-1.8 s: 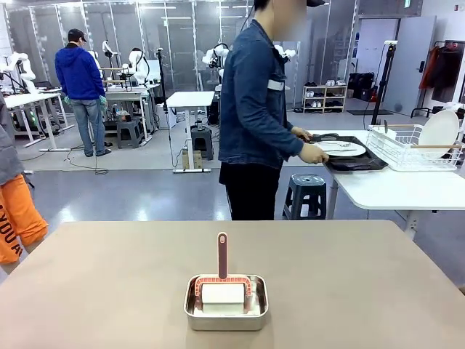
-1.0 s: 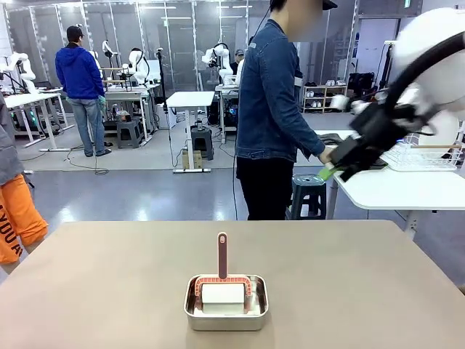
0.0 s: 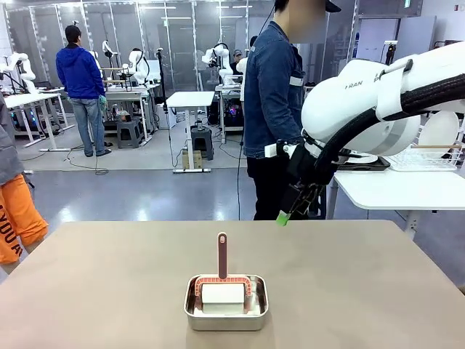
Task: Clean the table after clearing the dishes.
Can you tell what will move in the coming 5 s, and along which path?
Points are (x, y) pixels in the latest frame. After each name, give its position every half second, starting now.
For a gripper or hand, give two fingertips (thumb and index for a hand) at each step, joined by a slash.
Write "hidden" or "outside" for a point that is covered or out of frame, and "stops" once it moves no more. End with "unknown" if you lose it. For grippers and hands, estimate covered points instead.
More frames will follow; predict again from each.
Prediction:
pink lint roller: (222, 278) (222, 278) (222, 278) (222, 278) (222, 278) (222, 278) (222, 278) (223, 278) (227, 264) (254, 226) (269, 230)
metal utensil: (352, 157) (352, 157) (352, 157) hidden hidden hidden hidden hidden hidden (387, 122) hidden
dark gray dishcloth: hidden hidden hidden (323, 136) hidden hidden hidden hidden hidden (323, 126) hidden
human hand on the left: outside outside (349, 157)/(354, 158) outside outside outside outside outside outside (389, 111)/(392, 112) (372, 124)/(376, 126)
robot's right gripper: (300, 213)/(281, 223) (286, 211)/(271, 224) (243, 210)/(236, 226) (226, 226)/(222, 242) (222, 239)/(220, 252) (222, 250)/(221, 261) (223, 254)/(222, 262) (223, 258)/(223, 260) (227, 243)/(226, 245) (260, 204)/(256, 204) (309, 226)/(302, 223)

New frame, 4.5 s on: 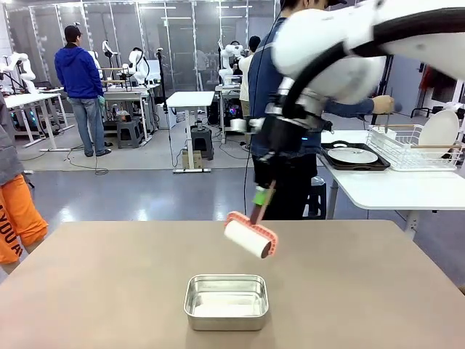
pink lint roller: (254, 226) (269, 230) (285, 234) (297, 239) (294, 246) (289, 254) (291, 262) (328, 265) (388, 265) (431, 267) (443, 247)
metal utensil: (350, 152) hidden hidden hidden (341, 131) (339, 127) (340, 119) (340, 113) (341, 115) (345, 116) (371, 122)
dark gray dishcloth: (323, 126) hidden hidden hidden (329, 128) (337, 124) (340, 118) (333, 116) (341, 116) (336, 114) (327, 124)
human hand on the left: (389, 111)/(392, 112) (372, 124)/(376, 126) (356, 138)/(360, 140) (343, 144)/(346, 146) (341, 123)/(341, 129) (336, 122)/(335, 129) (338, 113)/(335, 120) (339, 113)/(338, 119) (339, 115)/(339, 121) (345, 116)/(344, 122) (370, 119)/(371, 124)
human hand on the right: outside outside outside outside outside (339, 118)/(344, 122) (339, 113)/(344, 116) (335, 108)/(341, 113) (340, 111)/(347, 115) (333, 105)/(344, 110) outside
robot's right gripper: (260, 204)/(256, 204) (309, 226)/(302, 223) (309, 227)/(302, 224) (317, 225)/(311, 221) (311, 235)/(305, 231) (306, 243)/(301, 238) (309, 252)/(305, 248) (349, 255)/(344, 250) (406, 254)/(400, 250) (447, 250)/(440, 247) outside/(459, 223)

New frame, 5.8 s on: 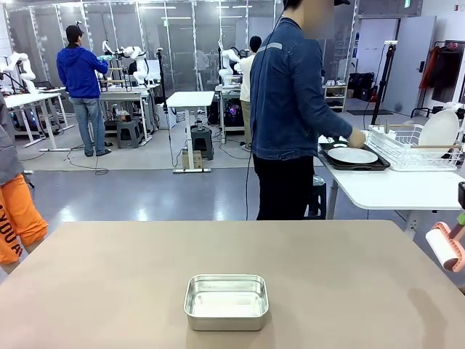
pink lint roller: (451, 241) (451, 241) (439, 230) (365, 190) (282, 222) (264, 237) (258, 238) (223, 256) (223, 270) (223, 277) (222, 278)
white plate: (352, 156) (353, 156) (350, 147) (344, 132) hidden hidden hidden hidden hidden hidden hidden
dark gray dishcloth: hidden (325, 147) (333, 138) (352, 121) hidden hidden hidden hidden hidden hidden hidden
human hand on the left: (361, 142)/(362, 147) (352, 157)/(357, 163) (353, 145)/(349, 151) (341, 129)/(338, 136) outside outside outside outside outside outside outside
robot's right gripper: outside/(462, 221) outside/(461, 221) (463, 214)/(455, 213) (371, 163)/(366, 167) (272, 208)/(270, 214) (268, 214)/(267, 221) (258, 217)/(257, 224) (224, 234)/(224, 240) (223, 252)/(224, 257) (223, 257)/(224, 261) (222, 257)/(223, 260)

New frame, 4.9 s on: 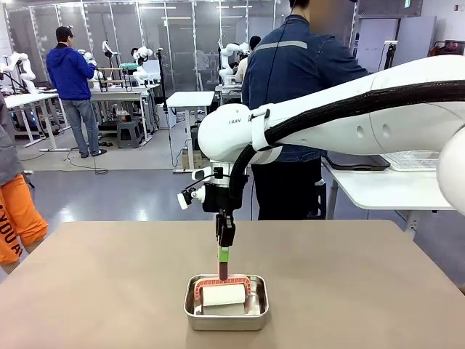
human hand on the left: outside outside (284, 185)/(276, 191) (302, 178)/(295, 183) (306, 176)/(300, 181) (306, 174)/(300, 180) (267, 179)/(263, 185) (195, 190)/(192, 195) (174, 192)/(172, 198) (187, 199)/(184, 205) (194, 205)/(191, 211)
human hand on the right: outside outside outside outside outside outside (294, 174)/(297, 177) (274, 185)/(277, 190) (254, 197)/(256, 203) (263, 208)/(267, 213) (268, 216)/(271, 221)
robot's right gripper: (222, 258)/(223, 261) (223, 249)/(223, 259) (223, 239)/(223, 250) (224, 223)/(224, 237) (225, 220)/(225, 235) (224, 220)/(224, 235) (225, 220)/(224, 235) (241, 199)/(239, 199) (323, 177)/(329, 157) (421, 205)/(431, 180) outside

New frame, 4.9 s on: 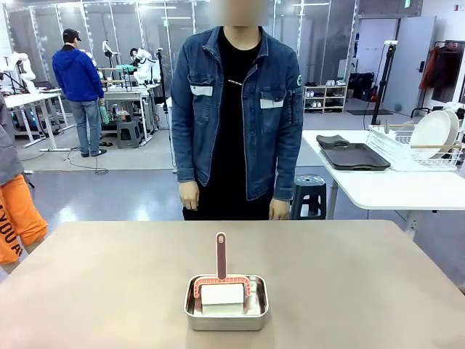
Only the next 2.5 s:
human hand on the left: (197, 204)/(194, 210) (181, 207)/(179, 214) (168, 210)/(166, 216) (177, 210)/(175, 217) stops
human hand on the right: (271, 217)/(275, 222) (256, 214)/(259, 220) (246, 213)/(248, 219) (251, 214)/(253, 220) stops

